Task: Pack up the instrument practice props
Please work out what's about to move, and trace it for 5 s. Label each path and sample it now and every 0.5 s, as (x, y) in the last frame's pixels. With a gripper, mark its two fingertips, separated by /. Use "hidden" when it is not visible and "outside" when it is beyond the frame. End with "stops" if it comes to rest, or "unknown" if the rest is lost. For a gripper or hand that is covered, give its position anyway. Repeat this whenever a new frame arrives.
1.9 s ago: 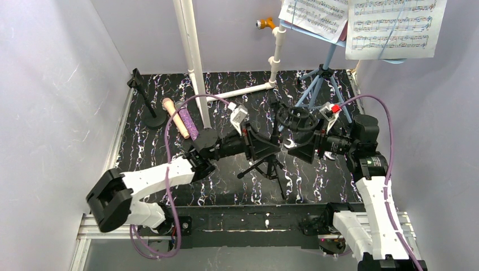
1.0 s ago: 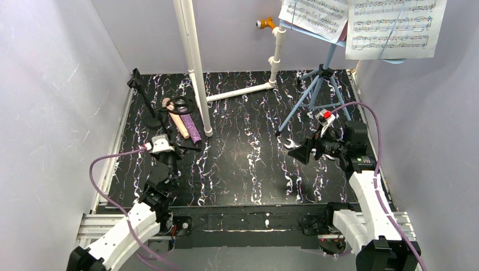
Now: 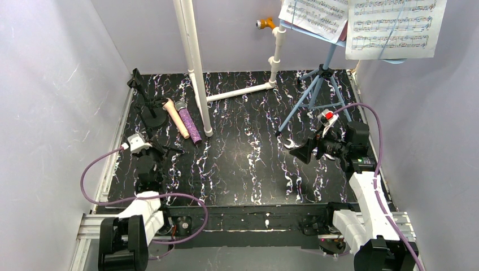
black tripod microphone stand with shock mount: (155, 130) (167, 133) (179, 136) (193, 143) (227, 160) (250, 167) (258, 166) (265, 165) (268, 165) (266, 165) (225, 148)
robot's left gripper: (151, 137)/(153, 136) (157, 143)/(159, 142) (172, 144)/(174, 144) (180, 148)/(181, 148) (221, 162)/(222, 163) (241, 164)/(242, 166) (244, 164)/(244, 166) (243, 156)/(249, 170) (265, 148)/(269, 167) (274, 154)/(274, 155) (253, 156)/(253, 157)
robot's right gripper: (290, 151)/(301, 141) (290, 151)/(301, 141) (288, 157)/(296, 144) (285, 163)/(290, 148) (280, 147)/(281, 130) (273, 159)/(274, 145) (269, 152)/(271, 144) (273, 151)/(273, 148) (275, 150)/(276, 147) (276, 151)/(276, 147) (280, 146)/(281, 124)

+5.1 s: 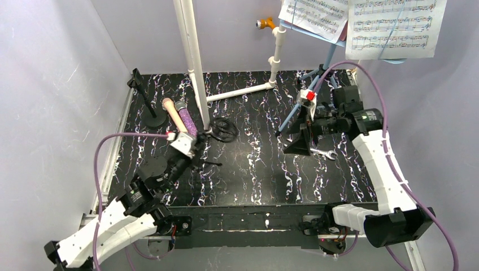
black tripod microphone stand with shock mount: (210, 142) (163, 132) (152, 129) stops
robot's left gripper: (204, 139)/(205, 139) (150, 128)/(151, 128) (142, 125)/(143, 125) (141, 131)/(159, 129) (156, 139)/(177, 137) (196, 150)/(209, 156) (220, 159)/(230, 167) (230, 147)/(241, 155) (233, 141)/(245, 148) (233, 141)/(245, 149) (226, 144)/(238, 158)
robot's right gripper: (283, 151)/(286, 133) (282, 156)/(287, 142) (283, 158)/(288, 145) (283, 158)/(289, 145) (289, 156)/(299, 143) (298, 143)/(309, 132) (315, 140)/(329, 118) (370, 66)/(406, 63) (401, 50)/(441, 55) (404, 30)/(446, 37) (409, 26)/(439, 40)

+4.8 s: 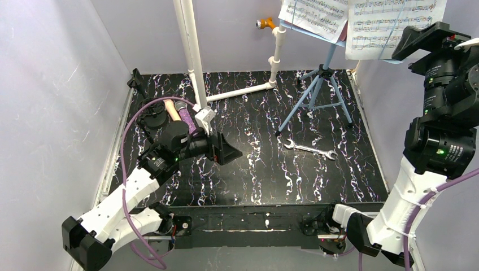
robot's left gripper: (230, 143)/(242, 153) (226, 147)/(238, 161) stops
robot's right gripper: (408, 26)/(446, 37) (419, 26)/(450, 42) (427, 24)/(456, 39) (394, 28)/(417, 36) (403, 29)/(424, 39) (411, 27)/(437, 40) (425, 15)/(454, 27) (421, 16)/(439, 31) (416, 18)/(431, 32) (411, 26)/(420, 33) (406, 28)/(417, 34)

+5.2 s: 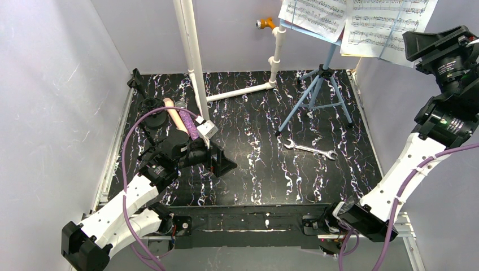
white sheet music page: (386, 30) (386, 29) (389, 29) (392, 28) (392, 28) (392, 28) (388, 28) (383, 28) (392, 28) (408, 29) (423, 29)
robot's right gripper: (408, 32)/(420, 39) (405, 35)/(420, 41) (411, 33)/(430, 41) (419, 28)/(442, 38) (408, 31)/(427, 39) (423, 21)/(450, 30) (406, 26)/(425, 32) (403, 28)/(419, 34) (412, 35)/(412, 35) (448, 18)/(448, 18) (466, 24)/(466, 24)

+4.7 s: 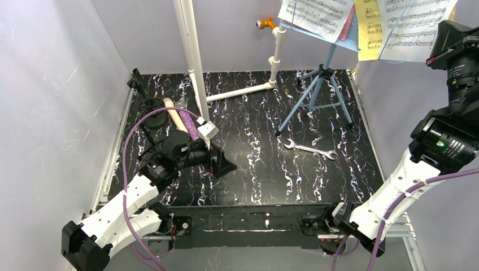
white sheet music page: (415, 29) (428, 29) (440, 29) (440, 30) (440, 30) (437, 29) (435, 26) (415, 17) (367, 64) (326, 108) (310, 124)
robot's left gripper: (226, 151)/(237, 166) (227, 152)/(238, 167) (228, 154)/(238, 169) (228, 154)/(238, 169) (229, 155)/(238, 170) (227, 156)/(237, 170) (225, 157)/(235, 170) (225, 155)/(235, 169) (230, 143)/(236, 163) (257, 141)/(266, 160) (274, 140)/(283, 148)
robot's right gripper: (448, 20)/(448, 20) (477, 21)/(477, 21) outside (445, 24)/(464, 23) (448, 13)/outside (468, 3)/outside outside outside (360, 78)/(360, 78) (334, 123)/(334, 123) (326, 136)/(326, 136)

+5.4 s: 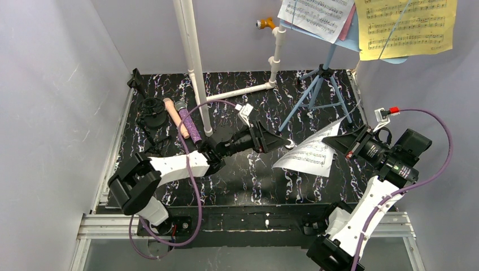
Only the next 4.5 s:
white sheet music page: (313, 151) (313, 148) (312, 146) (309, 142) (272, 135) (255, 147) (249, 138) (244, 129) stops
robot's left gripper: (281, 140)/(288, 143) (274, 162)/(280, 151) (283, 165)/(284, 155) (274, 149)/(274, 149) (246, 132)/(246, 132) (228, 138)/(228, 138) (220, 132)/(220, 132) (218, 134)/(228, 129) (217, 148)/(231, 147) (218, 153)/(230, 157)
robot's right gripper: (324, 138)/(324, 138) (323, 138)/(323, 138) (322, 140)/(322, 140) (320, 142)/(322, 142) (321, 143)/(335, 145) (321, 145)/(336, 145) (320, 146)/(336, 145) (327, 141)/(347, 136) (346, 116)/(376, 106) (402, 47)/(450, 39)

